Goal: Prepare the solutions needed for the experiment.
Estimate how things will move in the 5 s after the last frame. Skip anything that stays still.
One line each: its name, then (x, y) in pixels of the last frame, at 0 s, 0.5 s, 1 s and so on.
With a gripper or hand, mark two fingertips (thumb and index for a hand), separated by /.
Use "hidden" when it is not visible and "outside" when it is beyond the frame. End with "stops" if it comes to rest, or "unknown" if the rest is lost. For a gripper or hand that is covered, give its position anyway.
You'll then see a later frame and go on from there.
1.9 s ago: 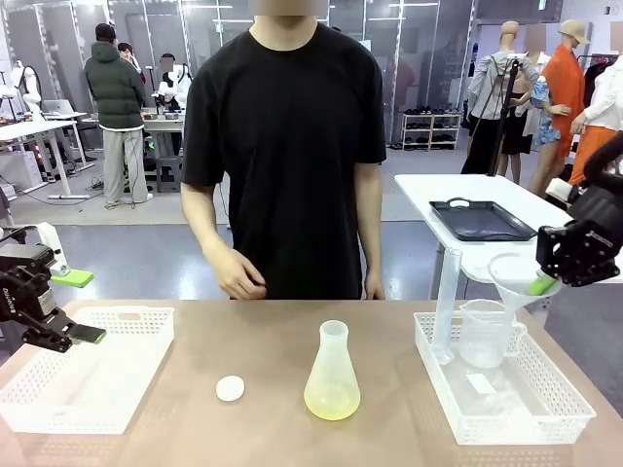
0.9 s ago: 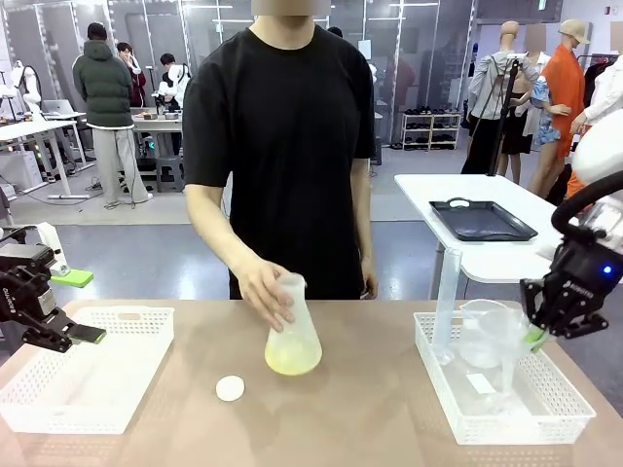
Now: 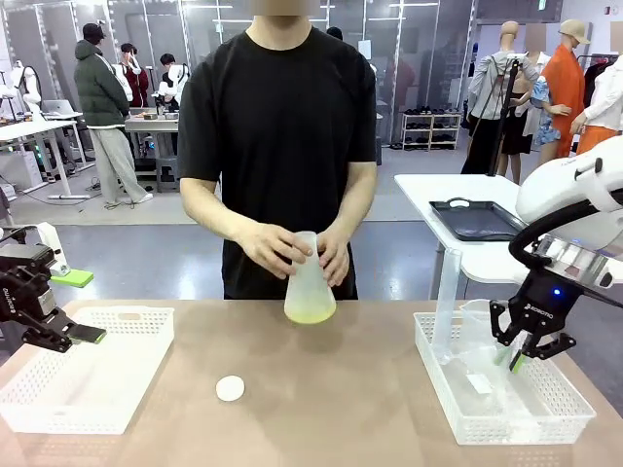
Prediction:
conical flask with yellow liquid: (310, 281) (314, 280) (313, 281) (289, 289) (276, 287) (279, 286) (281, 287) (283, 292) (287, 312) (283, 358) (283, 364)
white screw cap: (230, 388) (230, 388) (240, 358) (280, 241) (272, 244) (274, 245) (276, 246) (277, 249) (282, 269) (281, 313) (280, 320)
clear plastic funnel: (491, 367) (506, 373) (518, 377) stops
hand on the left: (302, 240)/(311, 253) (268, 317)/(267, 334) (248, 349)/(242, 368) (274, 234)/(280, 249) (271, 231)/(267, 245) (277, 222)/(265, 242) (283, 232)/(270, 253) (288, 242)/(277, 259) (293, 261)/(277, 278) (293, 301)/(275, 319) (281, 291)/(273, 302)
hand on the right: (313, 246)/(321, 263) (318, 246)/(323, 262) (318, 248)/(320, 264) (297, 252)/(292, 270) (285, 250)/(274, 265) (287, 250)/(278, 265) (289, 250)/(281, 266) (289, 250)/(283, 269) (306, 258)/(304, 278) (353, 276)/(356, 281) (347, 276)/(349, 282)
robot's right gripper: (514, 372)/(494, 362) (526, 373)/(487, 352) (530, 372)/(486, 349) (530, 372)/(486, 349) (523, 364)/(481, 339) (495, 289)/(472, 244) (478, 275)/(472, 218) stops

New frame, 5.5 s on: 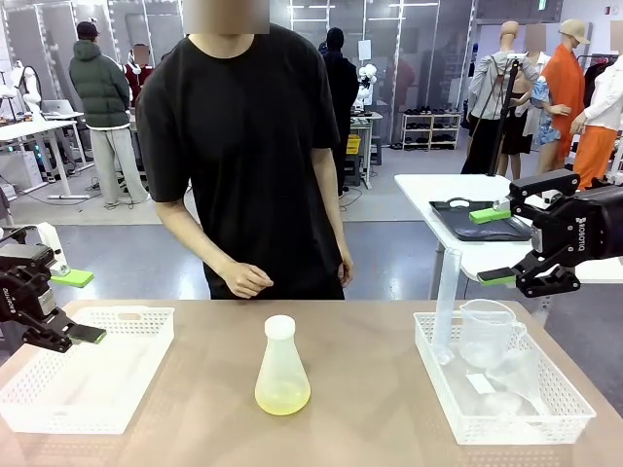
clear plastic funnel: (518, 377) (518, 377) (518, 377) (518, 377) (511, 371) (494, 325) (473, 244) (473, 215) (484, 215) (494, 215) (494, 215)
white perforated basket: (499, 378) (499, 378) (499, 378) (499, 378) (495, 370) (479, 324) (460, 244) (463, 215) (473, 214) (483, 214) (483, 214)
clear graduated cylinder: (446, 306) (446, 306) (446, 306) (446, 306) (444, 300) (441, 265) (432, 204) (430, 182) (443, 184) (457, 186) (457, 186)
clear beaker with handle: (486, 334) (486, 334) (486, 334) (486, 334) (485, 328) (478, 291) (461, 225) (455, 200) (467, 201) (479, 202) (479, 202)
small clear cup with white label: (490, 394) (490, 394) (490, 394) (490, 394) (485, 387) (481, 381) hidden hidden hidden hidden hidden
hand on the left: (270, 281)/(272, 285) (304, 279)/(307, 286) (358, 291)/(361, 299) (448, 348)/(448, 363) (482, 376)/(486, 391) (477, 339)/(482, 350) (458, 247)/(460, 255) (467, 215)/(469, 224) (475, 213)/(478, 224) (484, 210)/(488, 224) (484, 210)/(488, 224)
hand on the right: (341, 275)/(343, 284) (348, 267)/(351, 275) (377, 265)/(382, 272) (403, 276)/(421, 288) (435, 285)/(448, 301) (451, 264)/(458, 278) (438, 209)/(444, 220) (428, 187)/(432, 197) outside outside outside
robot's left gripper: (92, 284)/(103, 335) (92, 284)/(103, 335) (102, 266)/(124, 297) (138, 228)/(153, 220) (142, 239)/(154, 227) (148, 233)/(160, 212) (185, 252)/(198, 212) (179, 241)/(192, 199) (215, 262)/(227, 225) (240, 282)/(255, 251) (241, 286)/(256, 254)

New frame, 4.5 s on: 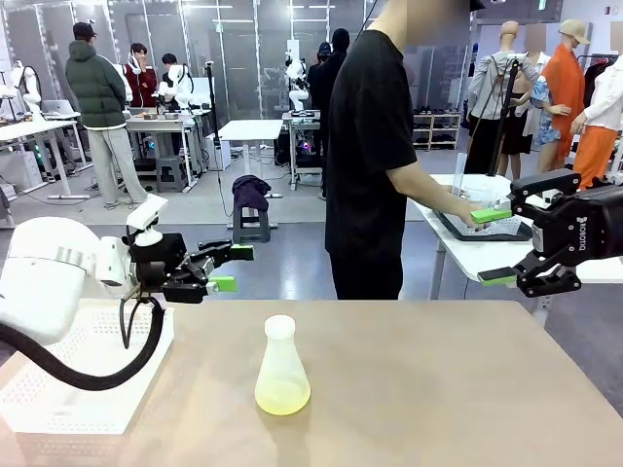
conical flask with yellow liquid: (282, 370) (282, 370) (282, 370) (282, 370) (282, 370) (282, 370) (282, 370) (282, 369) (279, 363) (275, 337) (271, 312)
white screw cap: (279, 327) (279, 327) (279, 327) (279, 327) (279, 327) (279, 327) (279, 327) (279, 326) (276, 318) (271, 290) (267, 262)
robot's left gripper: (240, 282)/(255, 251) (241, 286)/(256, 254) (257, 323)/(271, 292) (262, 338)/(274, 308) (269, 355)/(283, 325) (284, 366)/(298, 336) (295, 363)/(307, 337) (303, 352)/(307, 344) (304, 346)/(308, 337) (305, 339)/(308, 332) (302, 289)/(306, 283)

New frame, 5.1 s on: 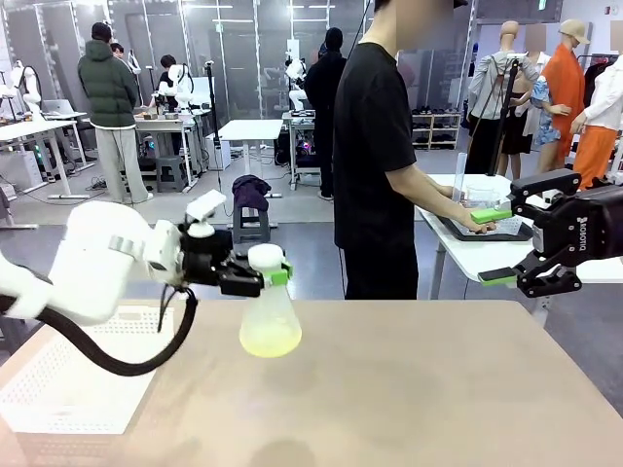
conical flask with yellow liquid: (270, 306) (167, 237) (82, 223) (60, 253) (74, 290) (89, 326) (97, 348) (98, 351) stops
white screw cap: (266, 256) (151, 187) (56, 174) (34, 207) (53, 245) (71, 283) (82, 306) (85, 310) (92, 311) stops
robot's left gripper: (296, 274)/(300, 267) (204, 195)/(207, 189) (82, 176)/(84, 170) (70, 229)/(73, 224) (84, 268)/(86, 263) (104, 298)/(107, 292) (111, 319)/(114, 312) (111, 325)/(115, 317) (107, 334)/(119, 311) (101, 336)/(115, 309) (101, 336)/(115, 309)

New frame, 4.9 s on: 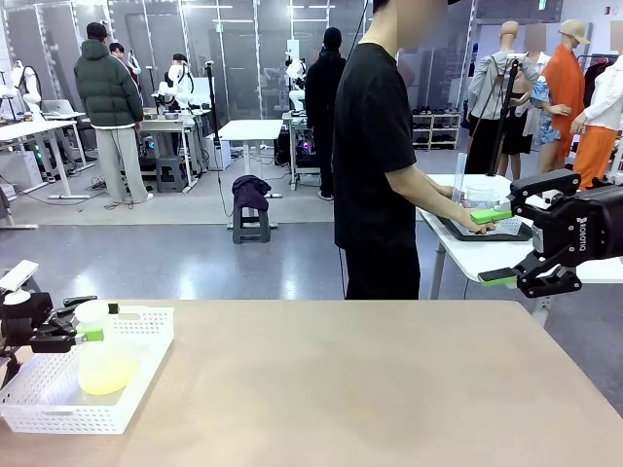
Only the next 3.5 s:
robot's left gripper: (101, 336)/(115, 309) (101, 336)/(115, 309) (93, 333)/(106, 306) (56, 316)/(67, 290) (19, 269)/(37, 262) (43, 246)/(58, 274) (59, 200)/(79, 251) (64, 200)/(84, 251)

